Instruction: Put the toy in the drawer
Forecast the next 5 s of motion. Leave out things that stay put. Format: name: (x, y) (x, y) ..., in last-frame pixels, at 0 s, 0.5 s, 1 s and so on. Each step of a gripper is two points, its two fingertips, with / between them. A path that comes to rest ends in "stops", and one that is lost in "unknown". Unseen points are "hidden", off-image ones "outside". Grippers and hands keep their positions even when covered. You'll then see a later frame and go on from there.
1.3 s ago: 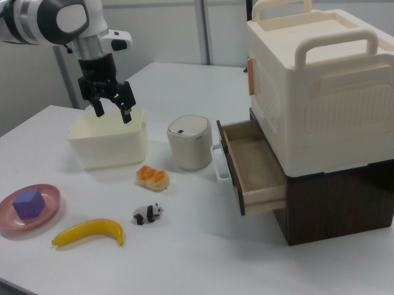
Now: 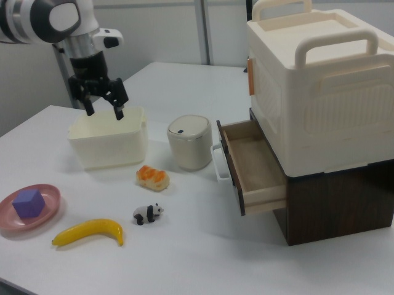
purple cube: (29, 203) (29, 203) (29, 203) (29, 203) (27, 199) (26, 195) (50, 180) (82, 161) (113, 143) (58, 170) (37, 191)
gripper: (120, 118)/(93, 115) (84, 132)/(55, 131) (55, 156)/(24, 159) (35, 186)/(5, 190) (39, 201)/(10, 204) (32, 199)/(15, 202) (49, 171)/(32, 173) (100, 149)/(84, 150) (121, 143)/(106, 144) (71, 164)/(54, 167) (31, 193)/(10, 198)

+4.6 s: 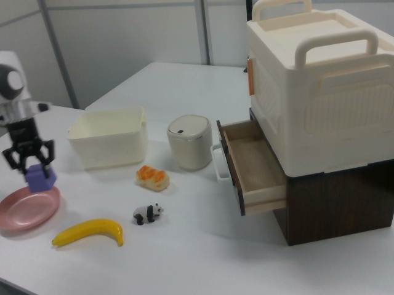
purple cube: (41, 178) (36, 195) (33, 209) stops
toy panda: (148, 214) (148, 214) (148, 214) (148, 214) (148, 214) (147, 203) (146, 191) (170, 160) (209, 130) (236, 151) (255, 166)
gripper: (48, 176)/(31, 180) (33, 192)/(7, 198) (67, 173)/(39, 177) (135, 182)/(118, 175) (153, 201)/(144, 189) (151, 218)/(143, 207) (150, 216)/(145, 211) (168, 148)/(158, 147) (223, 121)/(210, 126) (253, 131)/(234, 140) (230, 119)/(202, 127)

